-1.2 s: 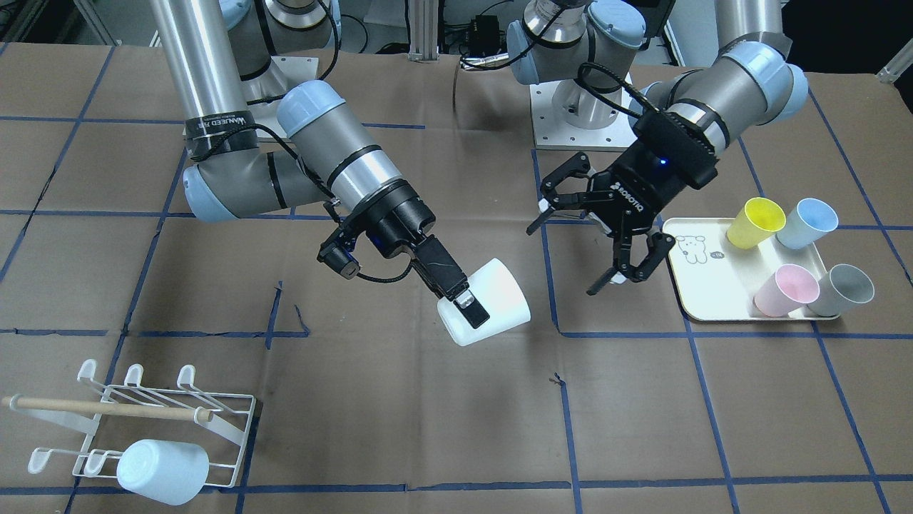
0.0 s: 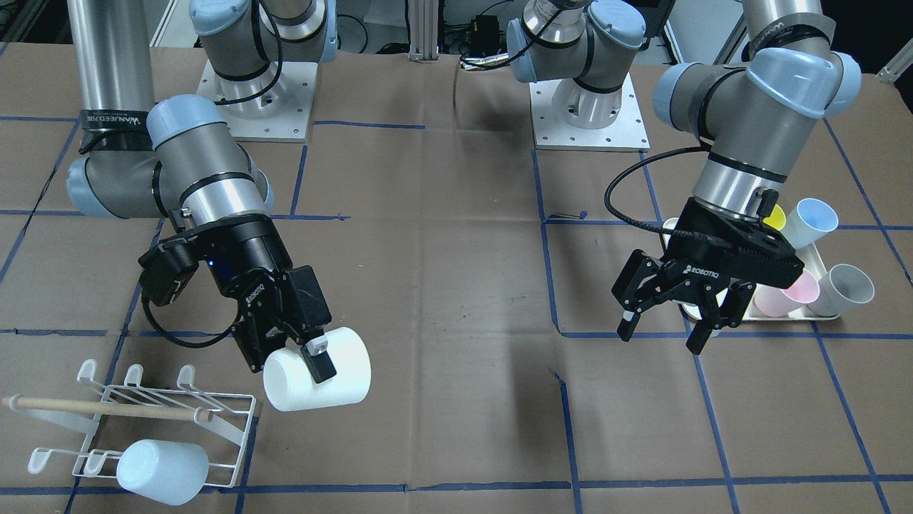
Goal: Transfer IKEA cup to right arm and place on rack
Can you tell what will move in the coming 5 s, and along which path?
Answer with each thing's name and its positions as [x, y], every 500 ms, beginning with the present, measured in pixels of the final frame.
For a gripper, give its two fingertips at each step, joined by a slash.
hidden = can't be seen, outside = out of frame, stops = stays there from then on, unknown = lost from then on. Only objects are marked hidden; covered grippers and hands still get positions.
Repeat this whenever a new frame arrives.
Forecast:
white cup: [317, 370] [177, 403] [68, 432] [50, 448] [32, 464] [24, 473] [37, 470] [50, 467] [58, 465] stops
robot's left gripper: [687, 349]/[624, 337] [658, 299]/[595, 299] [653, 218]/[589, 219] [634, 201]/[570, 201] [641, 206]/[575, 204] [652, 209]/[585, 206] [675, 210]/[607, 208] [668, 206]/[601, 206] stops
robot's right gripper: [324, 379]/[295, 397] [212, 419]/[156, 431] [65, 443]/outside [21, 467]/outside [11, 484]/outside [17, 491]/outside [36, 482]/outside [41, 478]/outside [28, 475]/outside outside [75, 391]/outside

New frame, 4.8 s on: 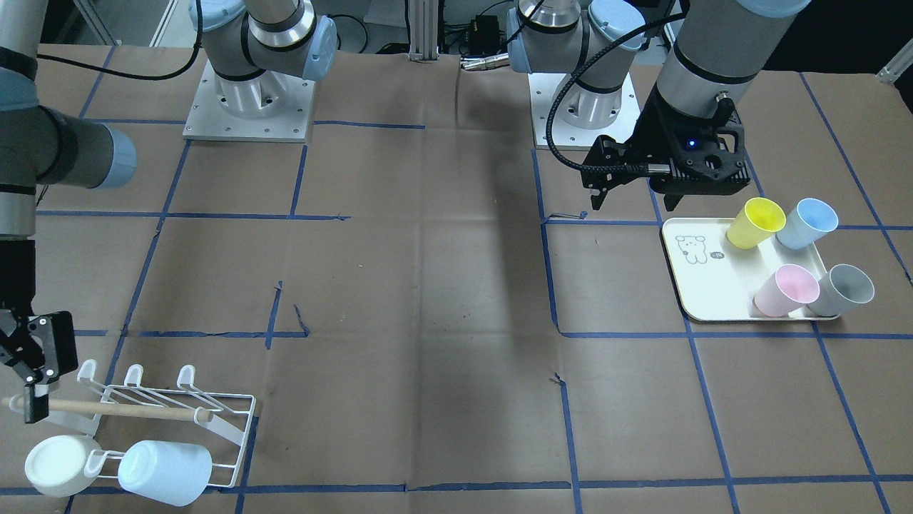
robot's right gripper: [29, 423]/outside [130, 330]/[52, 332] [212, 231]/[144, 238] [283, 170]/[214, 180] [267, 144]/[194, 150] [257, 139]/[185, 143] stops

